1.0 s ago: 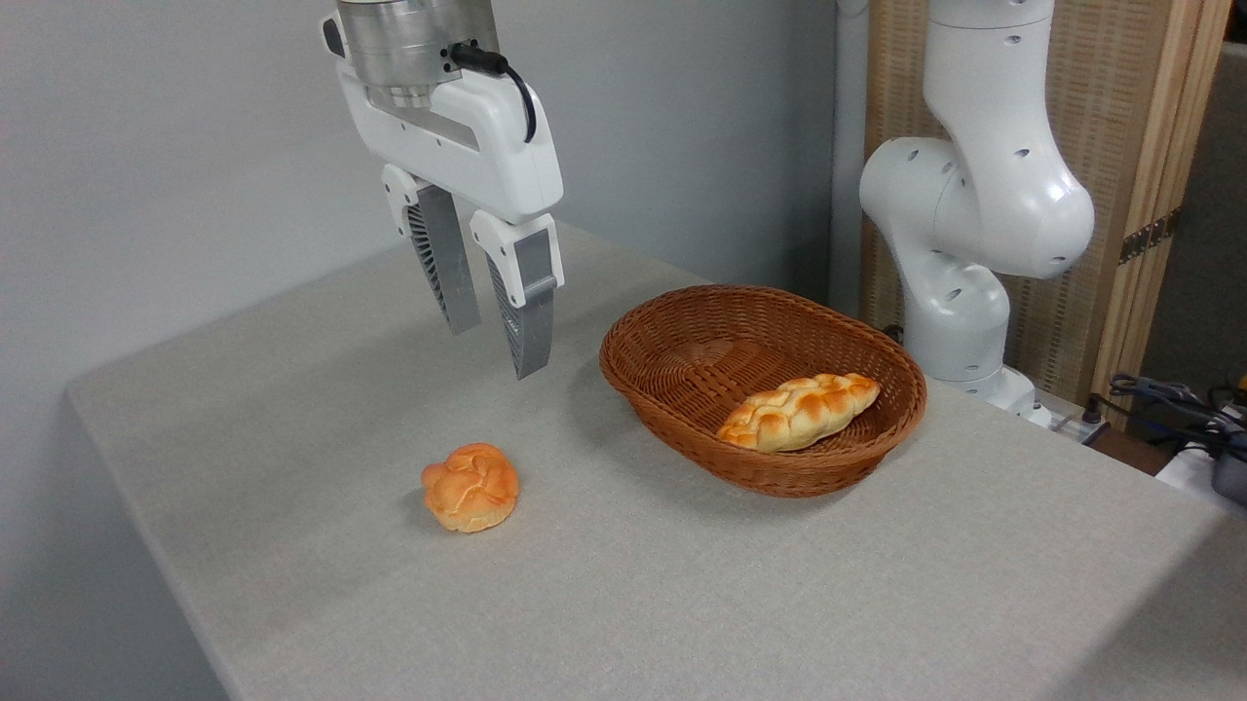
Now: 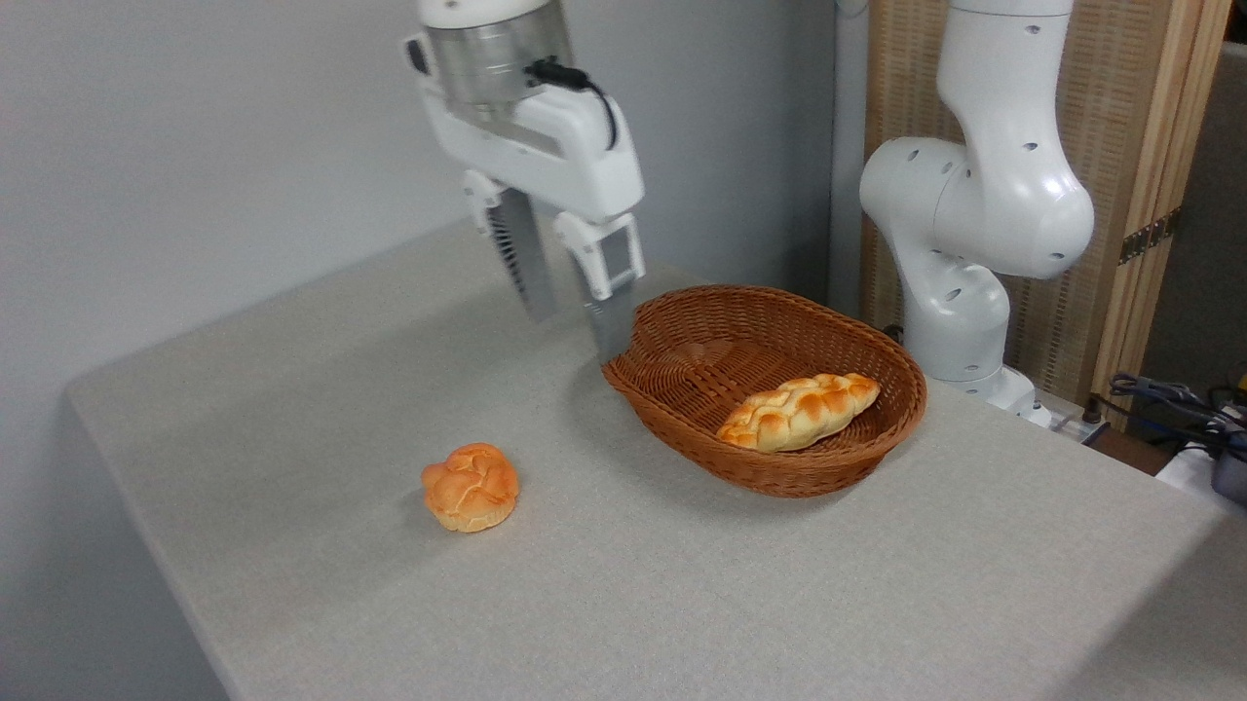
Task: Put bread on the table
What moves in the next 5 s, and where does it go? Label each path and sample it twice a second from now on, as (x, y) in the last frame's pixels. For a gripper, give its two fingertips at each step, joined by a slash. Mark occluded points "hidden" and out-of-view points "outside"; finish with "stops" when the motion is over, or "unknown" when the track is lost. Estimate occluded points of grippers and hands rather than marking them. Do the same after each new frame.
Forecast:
long braided bread: (799, 413) (799, 413) (799, 413) (800, 414) (807, 409) (807, 411) (803, 413) (792, 395) (753, 370) (656, 437) (559, 553)
robot gripper: (544, 317)/(614, 360) (659, 338)/(717, 374) (714, 371)/(764, 405) (721, 400)/(768, 434) (733, 411)/(777, 444) (736, 415)/(779, 446) (746, 415)/(770, 434) (744, 384)/(764, 401) (706, 354)/(724, 370) (607, 419)/(627, 437) (504, 528)/(529, 549)

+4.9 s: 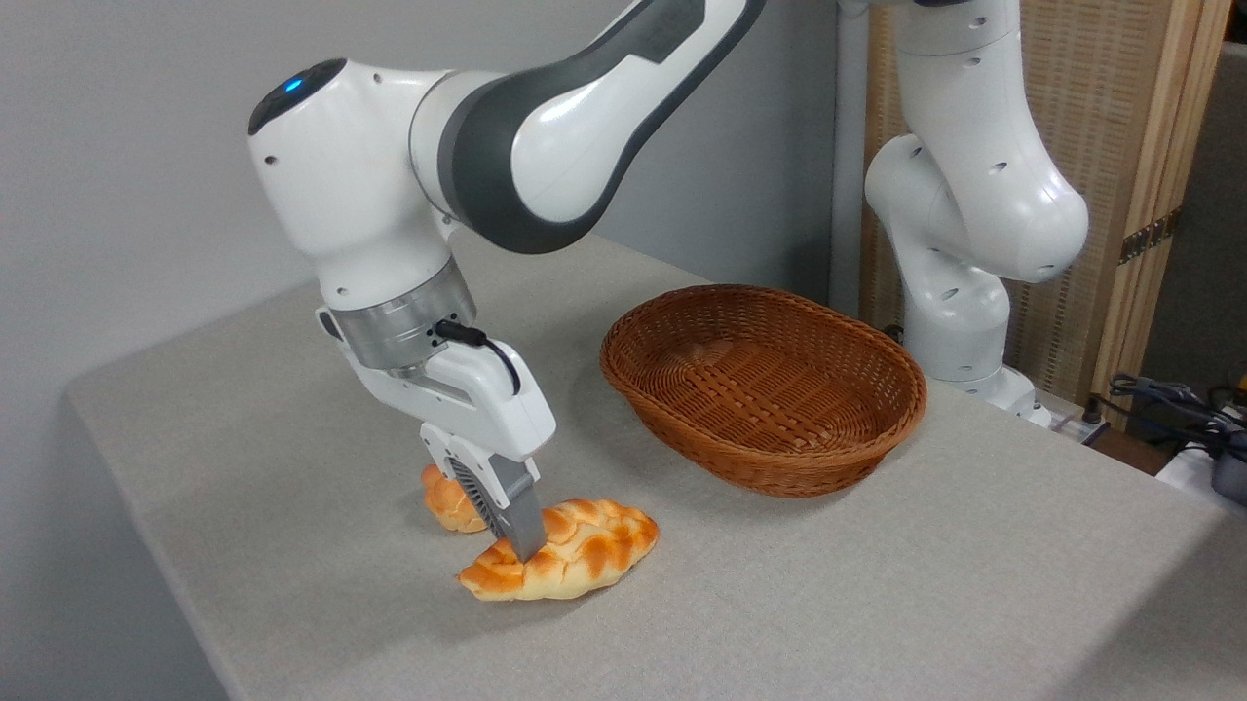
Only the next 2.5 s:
long braided bread: (561, 551) (552, 561) (544, 571) stops
robot gripper: (511, 539)/(530, 559) (475, 485)/(524, 511) (440, 430)/(518, 463) (487, 321)/(567, 356) (499, 329)/(573, 370) (497, 329)/(569, 370)

